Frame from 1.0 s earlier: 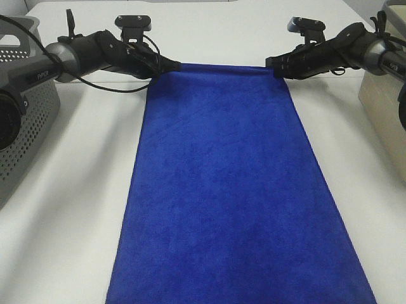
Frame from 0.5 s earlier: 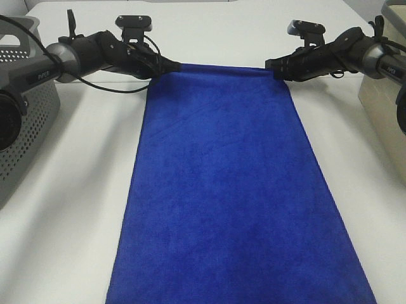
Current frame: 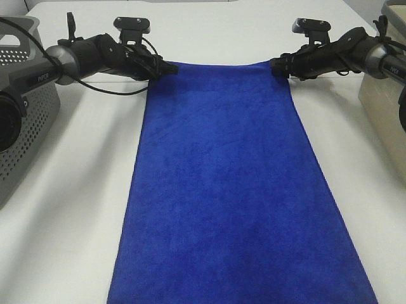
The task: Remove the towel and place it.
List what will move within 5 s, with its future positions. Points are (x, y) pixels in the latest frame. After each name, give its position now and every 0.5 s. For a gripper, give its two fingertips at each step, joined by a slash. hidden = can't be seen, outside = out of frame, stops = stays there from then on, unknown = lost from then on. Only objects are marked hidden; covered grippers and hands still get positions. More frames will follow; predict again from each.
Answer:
left gripper: (178, 67)/(177, 72) (176, 63)/(174, 70) (176, 50)/(167, 61) (154, 27)/(143, 46) outside outside outside outside outside outside outside
right gripper: (270, 62)/(272, 71) (269, 61)/(269, 72) (265, 48)/(269, 53) (278, 17)/(299, 20) outside outside outside outside outside outside outside

